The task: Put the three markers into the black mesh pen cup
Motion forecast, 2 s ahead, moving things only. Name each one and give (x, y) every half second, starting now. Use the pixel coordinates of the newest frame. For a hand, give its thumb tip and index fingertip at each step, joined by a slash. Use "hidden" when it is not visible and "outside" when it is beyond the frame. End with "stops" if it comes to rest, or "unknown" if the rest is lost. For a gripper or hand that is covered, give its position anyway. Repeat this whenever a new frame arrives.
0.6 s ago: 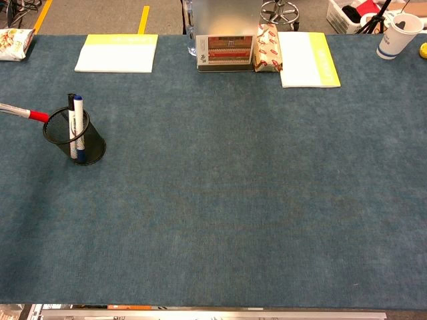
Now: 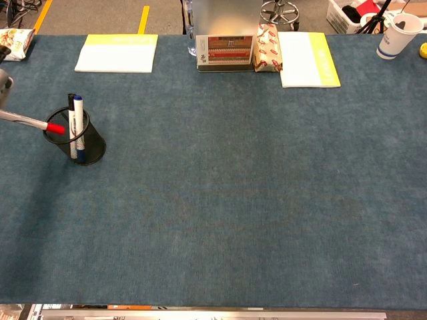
white marker with red cap: (25, 120) (52, 124) (57, 125) stops
silver five-fingered robot hand: (0, 112)/(9, 83) (27, 115)/(49, 69) outside outside outside

